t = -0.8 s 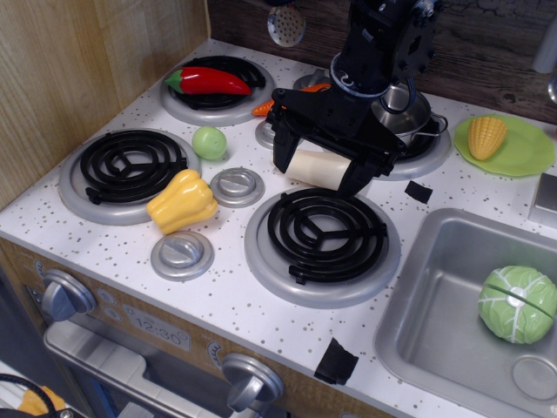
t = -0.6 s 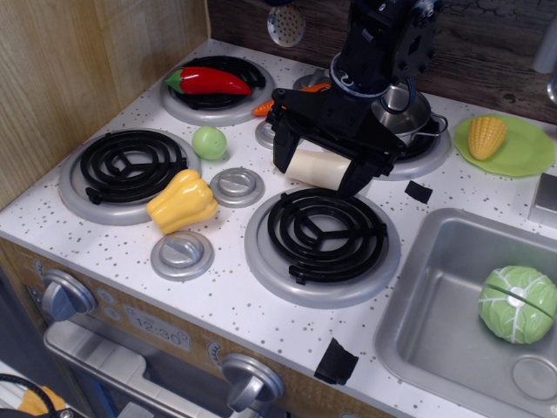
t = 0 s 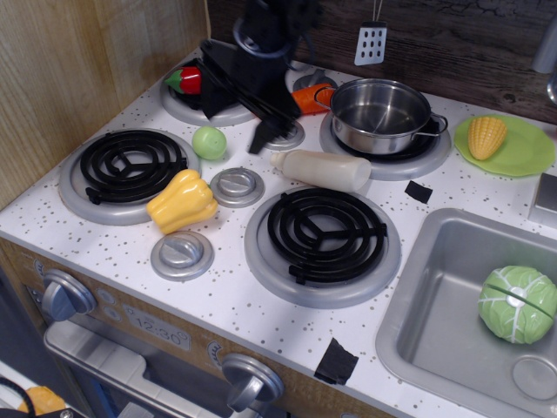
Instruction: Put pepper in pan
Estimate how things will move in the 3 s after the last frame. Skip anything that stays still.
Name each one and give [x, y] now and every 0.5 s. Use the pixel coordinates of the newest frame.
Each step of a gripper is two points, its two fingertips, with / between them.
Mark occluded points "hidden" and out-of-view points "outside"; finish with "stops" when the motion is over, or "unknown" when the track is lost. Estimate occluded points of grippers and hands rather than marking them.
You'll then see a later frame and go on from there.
red chili pepper: [207, 82] [207, 82] [207, 82] [213, 78] [242, 78] [278, 81] [308, 85]
black robot gripper: [209, 118]/[253, 152] [199, 100]/[218, 102] [195, 104]/[209, 98] [193, 108]/[206, 96] [215, 95]/[235, 97] [249, 85]/[276, 102] [283, 92]/[314, 111]

